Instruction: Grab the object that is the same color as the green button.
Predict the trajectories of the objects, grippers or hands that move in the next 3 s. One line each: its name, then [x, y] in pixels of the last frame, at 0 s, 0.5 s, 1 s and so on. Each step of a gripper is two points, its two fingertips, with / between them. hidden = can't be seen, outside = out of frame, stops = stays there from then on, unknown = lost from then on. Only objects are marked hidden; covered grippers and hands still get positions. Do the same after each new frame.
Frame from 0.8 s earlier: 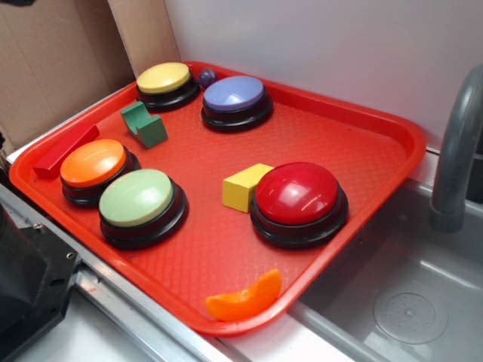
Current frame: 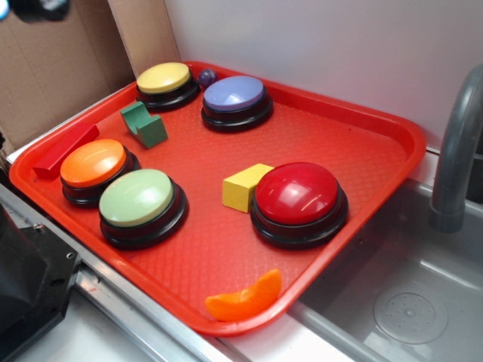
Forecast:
green arch block: [144, 125] [144, 125] [144, 125] [145, 123] [145, 121] [141, 112] [139, 106]
robot's right gripper: [8, 28]/[60, 26] [66, 79]/[126, 57] [113, 120]/[159, 95] [130, 136]/[172, 114] [133, 135]/[169, 116] [137, 134]/[170, 118] [130, 95]/[167, 84]

